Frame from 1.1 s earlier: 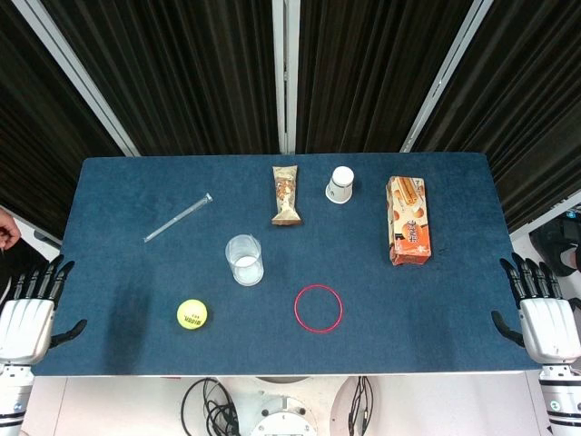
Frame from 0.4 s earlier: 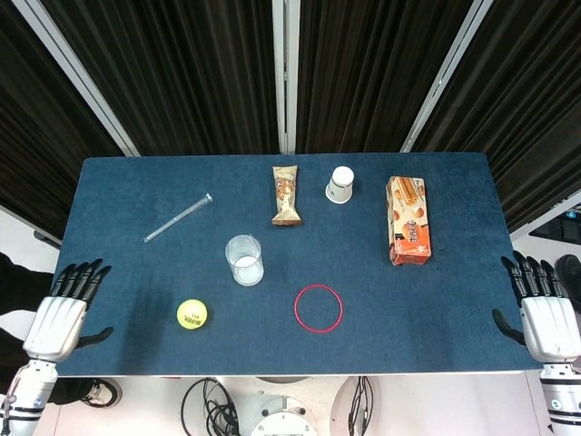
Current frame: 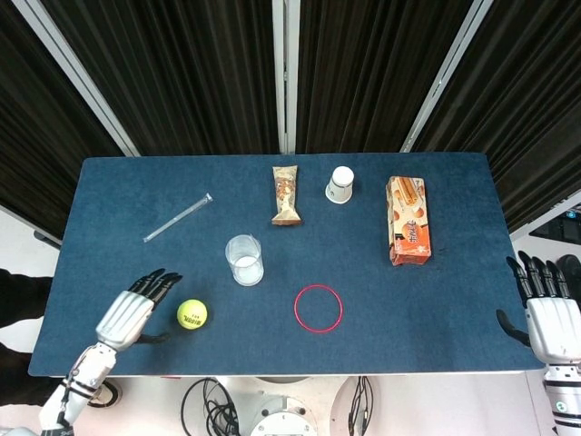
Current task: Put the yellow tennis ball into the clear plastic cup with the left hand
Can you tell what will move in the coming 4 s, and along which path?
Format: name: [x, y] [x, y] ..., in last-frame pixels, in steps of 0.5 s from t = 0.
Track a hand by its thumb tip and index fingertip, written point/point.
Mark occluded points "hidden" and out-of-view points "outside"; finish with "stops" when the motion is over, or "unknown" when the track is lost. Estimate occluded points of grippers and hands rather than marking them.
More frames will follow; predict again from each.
yellow tennis ball: [192, 314] [192, 314] [192, 318] [192, 288] [192, 243] [226, 240] [233, 248] [243, 272] [241, 269]
left robot hand: [169, 336]/[182, 276] [187, 340]/[203, 295] [193, 336]/[204, 303] [195, 306]/[204, 272] [197, 262]/[204, 226] [230, 257]/[240, 223] [234, 260]/[246, 223] [218, 264]/[235, 213] [151, 272]/[162, 223]
right robot hand: [498, 311]/[507, 257] [507, 311]/[518, 258] [509, 311]/[522, 258] [510, 310]/[522, 257] [508, 310]/[520, 256] [511, 312]/[523, 258] [511, 311]/[523, 258] [509, 311]/[521, 258] [507, 312]/[518, 259]
human hand: outside outside outside outside outside [1, 235]/[8, 242] [10, 196]/[12, 221] [15, 219]/[15, 231] outside

